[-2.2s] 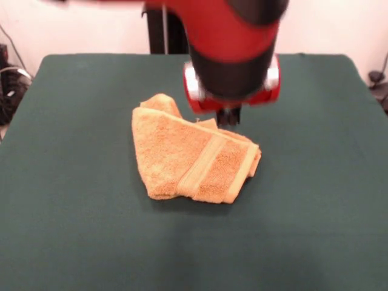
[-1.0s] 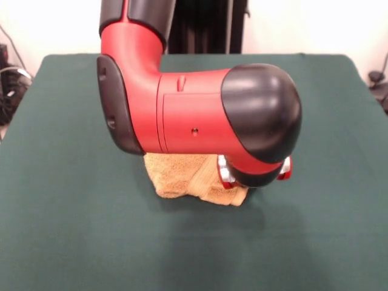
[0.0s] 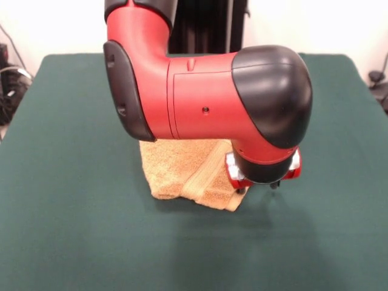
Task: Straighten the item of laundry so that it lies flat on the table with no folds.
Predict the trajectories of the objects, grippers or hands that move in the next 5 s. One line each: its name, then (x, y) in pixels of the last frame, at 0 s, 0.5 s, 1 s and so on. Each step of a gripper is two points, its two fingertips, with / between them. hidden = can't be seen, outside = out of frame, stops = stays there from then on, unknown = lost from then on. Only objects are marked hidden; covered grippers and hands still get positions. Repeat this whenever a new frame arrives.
orange towel: (193, 158) (193, 158) (188, 156) (181, 155) (179, 154) (178, 154) (176, 154) stops
gripper: (271, 187)/(246, 191) (269, 187)/(245, 191) (257, 187)/(233, 191) (238, 188)/(214, 191) (233, 191)/(209, 194) (210, 197)/(210, 197) (207, 198)/(207, 198) (207, 189)/(207, 189) (205, 174)/(205, 174) (201, 167)/(201, 167) (199, 167)/(199, 167)

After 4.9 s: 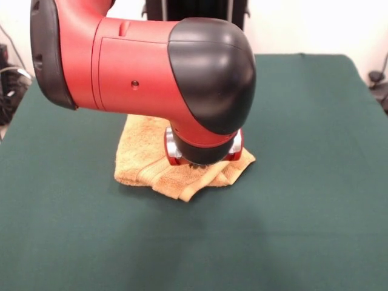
gripper: (199, 166)/(199, 166) (200, 173)/(200, 173) (201, 187)/(201, 187) (202, 192)/(202, 192) (218, 191)/(193, 193) (218, 192)/(193, 194) (218, 193)/(193, 195) (217, 198)/(192, 199) (198, 200)/(198, 200) stops

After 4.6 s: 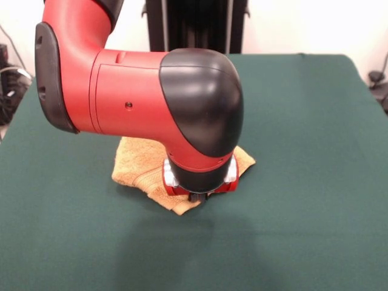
gripper: (198, 200)/(198, 200) (197, 196)/(197, 196) (196, 196)/(196, 196) (195, 193)/(195, 193) (196, 178)/(196, 178) (191, 147)/(191, 147) (181, 144)/(181, 144) (203, 177)/(203, 177) (210, 198)/(210, 198) stops

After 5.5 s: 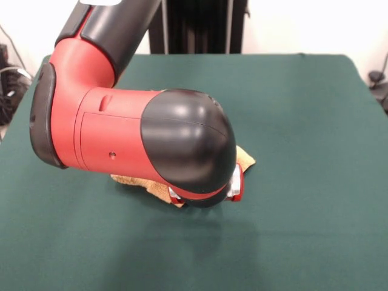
gripper: (210, 199)/(210, 199) (210, 198)/(210, 198) (210, 198)/(210, 198) (217, 197)/(192, 198) (224, 189)/(198, 191) (233, 168)/(204, 171) (247, 133)/(215, 137) (223, 184)/(194, 184) (219, 251)/(188, 252) (213, 225)/(183, 227) (217, 186)/(186, 188)

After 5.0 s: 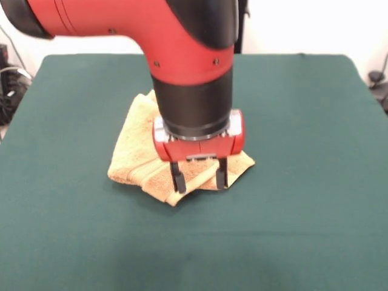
gripper: (217, 189)/(187, 192) (199, 152)/(170, 155) (198, 143)/(171, 145) (208, 158)/(181, 160) (226, 186)/(199, 188) (225, 206)/(200, 208) (221, 201)/(195, 203) (213, 178)/(185, 180) (196, 180)/(168, 181) (181, 197)/(154, 197) (202, 200)/(174, 201)

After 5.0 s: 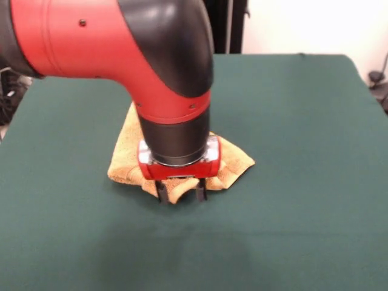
gripper: (198, 200)/(170, 201) (201, 191)/(174, 193) (158, 181)/(133, 181) (165, 178)/(140, 178) (188, 175)/(162, 176) (176, 181)/(151, 181) (173, 187)/(148, 187) (171, 190)/(147, 190) (167, 192)/(148, 191) (153, 193)/(153, 193) (154, 192)/(154, 192)

